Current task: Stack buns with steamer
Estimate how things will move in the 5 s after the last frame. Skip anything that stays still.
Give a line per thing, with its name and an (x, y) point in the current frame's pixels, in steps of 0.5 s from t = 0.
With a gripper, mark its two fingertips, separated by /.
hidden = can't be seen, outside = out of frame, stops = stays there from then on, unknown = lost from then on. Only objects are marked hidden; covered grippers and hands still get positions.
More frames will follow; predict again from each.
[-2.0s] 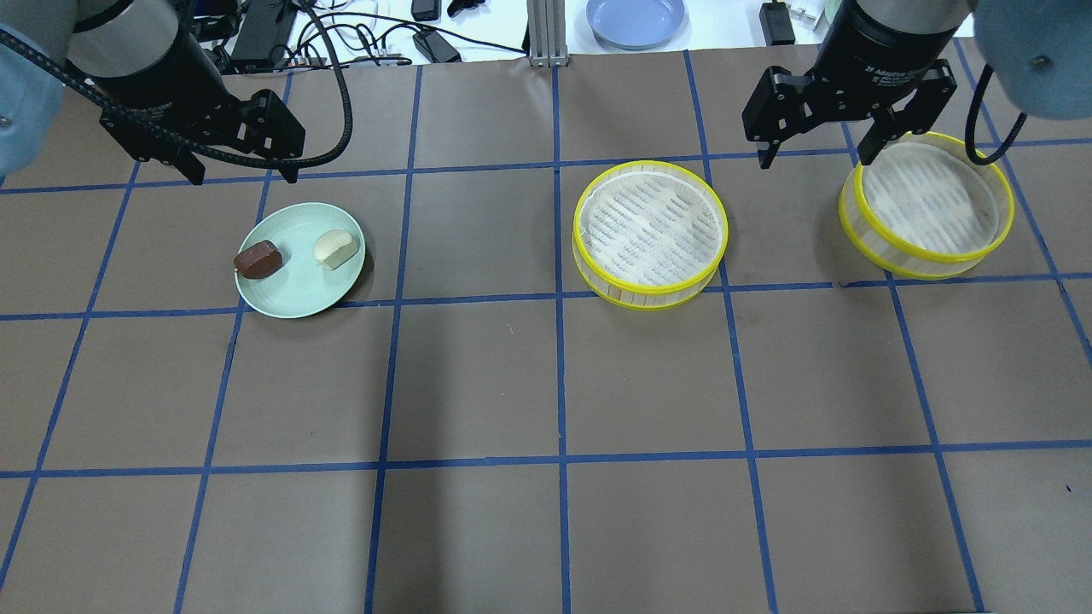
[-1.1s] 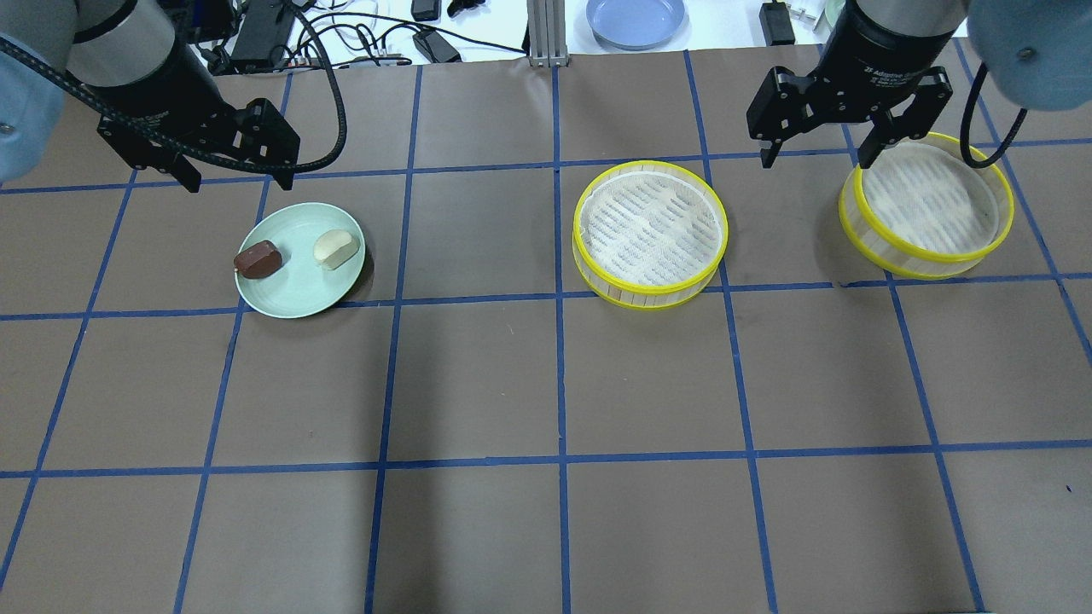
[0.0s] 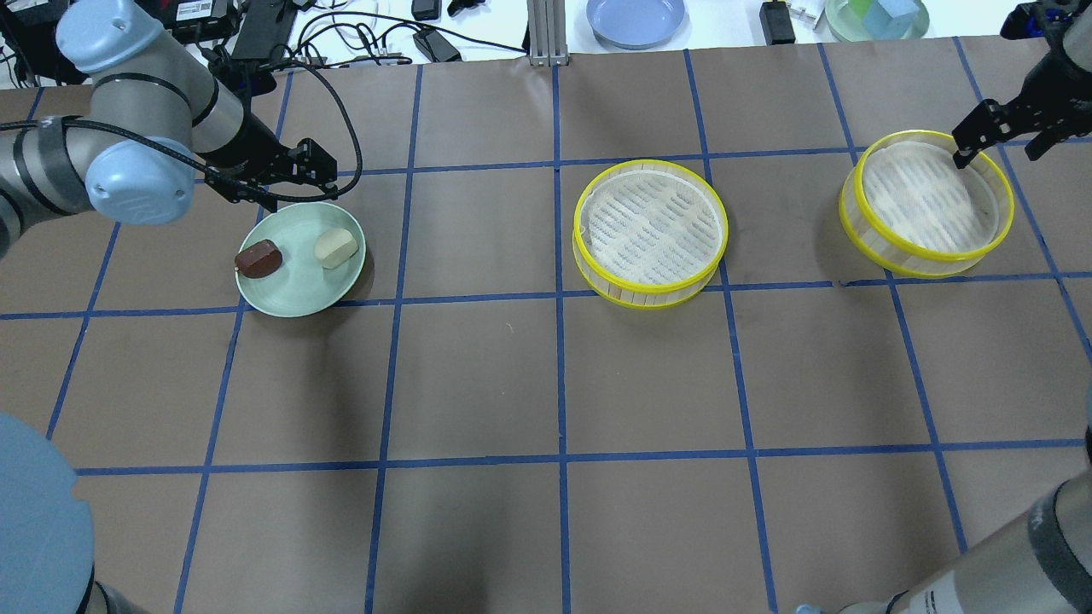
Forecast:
white bun: (336, 249) (336, 249) (336, 249) (333, 252) (386, 213) (465, 181) (568, 192) (603, 217) (661, 241) (664, 246) (653, 246)
yellow-rimmed steamer tier: (925, 205) (925, 205) (925, 205) (925, 205) (927, 208) (930, 215) (944, 209) (950, 199) (936, 185) (837, 171) (719, 160)
robot's left gripper: (277, 213)/(334, 200) (302, 241)/(353, 228) (307, 254)/(353, 242) (325, 257)/(343, 252) (345, 212)/(353, 208) (458, 183)/(464, 179) (567, 196)/(572, 191) (607, 229)/(613, 224) (588, 238)/(629, 196) (528, 187)/(577, 143) (378, 186)/(435, 161)
robot's right gripper: (960, 163)/(1027, 156) (979, 180)/(1040, 167) (979, 191)/(1029, 178) (979, 200)/(1013, 191) (986, 200)/(1005, 195) (995, 197)/(1001, 196) (1010, 187)/(1016, 186) (1020, 181)/(1026, 180) (1017, 175)/(1023, 174) (945, 165)/(952, 165) (795, 165)/(802, 166)

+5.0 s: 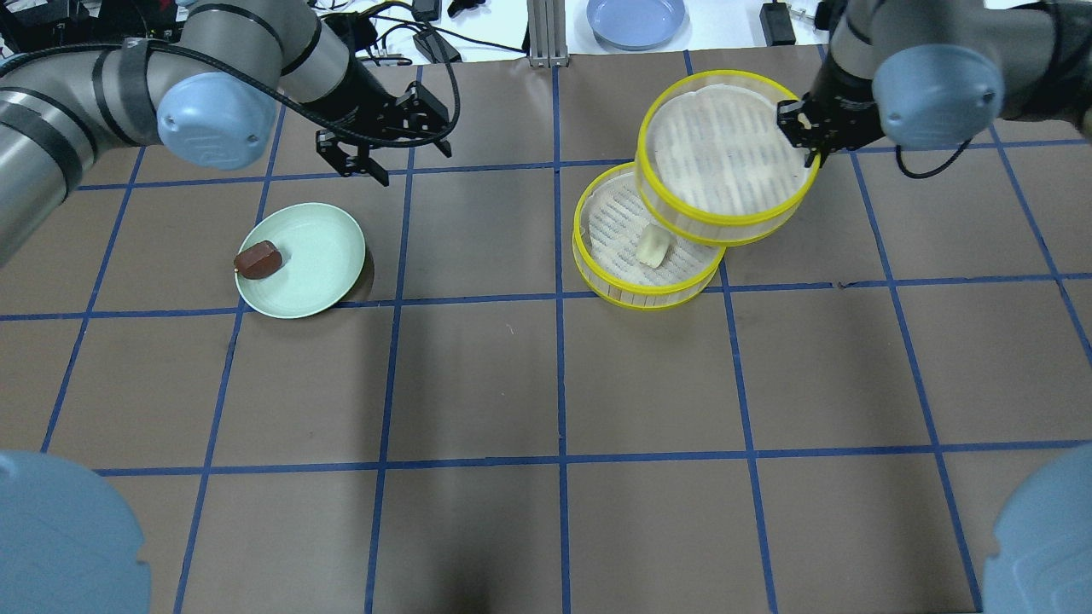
brown bun: (258, 259) (258, 259) (258, 259) (258, 259) (258, 259) (263, 255) (290, 233) (318, 210) (349, 187) (432, 150) (543, 143)
yellow-rimmed steamer tier: (727, 157) (656, 187) (652, 196) (650, 204) stops
robot's left gripper: (392, 183)/(449, 157) (279, 217)/(332, 218) (228, 235)/(273, 256) (234, 235)/(272, 260) (245, 249)/(281, 272) (260, 261)/(275, 271) (274, 243)/(281, 245) (314, 207)/(319, 207) (350, 184)/(355, 183) (430, 150)/(435, 146) (537, 142)/(541, 136)
robot's right gripper: (809, 162)/(816, 163) (732, 202)/(738, 203) (728, 212)/(734, 213) (729, 216)/(735, 217) (728, 223)/(734, 224) (731, 218)/(737, 219) (730, 217)/(736, 218) (729, 217)/(735, 218) (726, 215)/(737, 217) (711, 208)/(755, 215) (700, 168)/(771, 183)

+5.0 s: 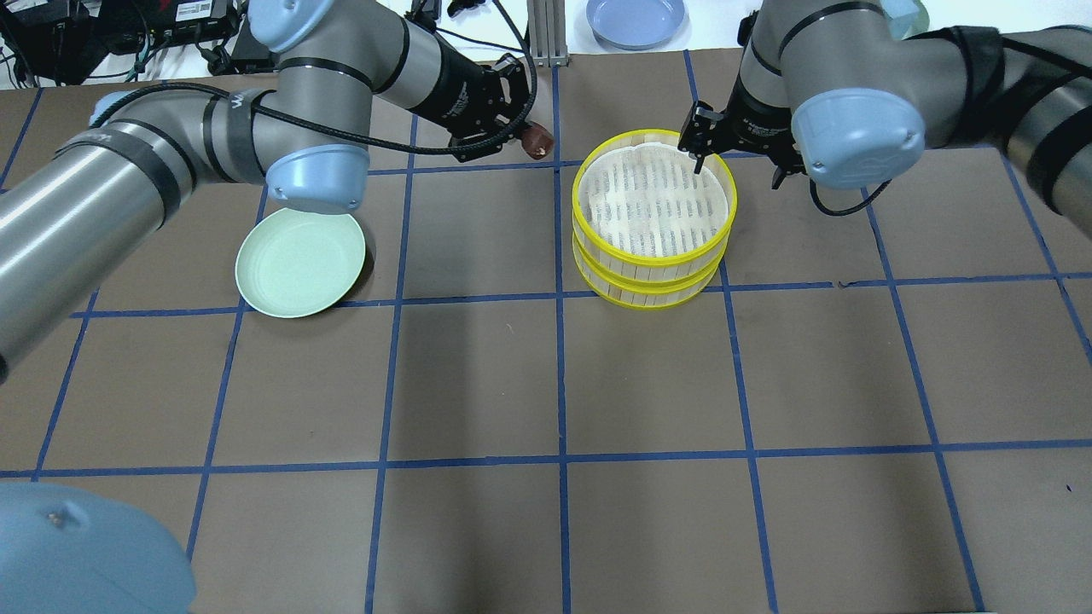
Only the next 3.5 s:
brown bun: (536, 140) (614, 176) (631, 182) (637, 180) stops
robot's left gripper: (527, 140)/(531, 134) (611, 177)/(615, 170) (613, 200)/(643, 156) (594, 187)/(638, 131) (530, 167)/(581, 117) (405, 168)/(466, 141) (244, 179)/(321, 176) (188, 196)/(276, 195)
robot's right gripper: (702, 171)/(772, 186) (727, 145)/(812, 157) (755, 138)/(852, 137) (741, 108)/(835, 96) (739, 120)/(831, 106) (741, 136)/(833, 122) (742, 137)/(835, 124) (749, 140)/(841, 124)

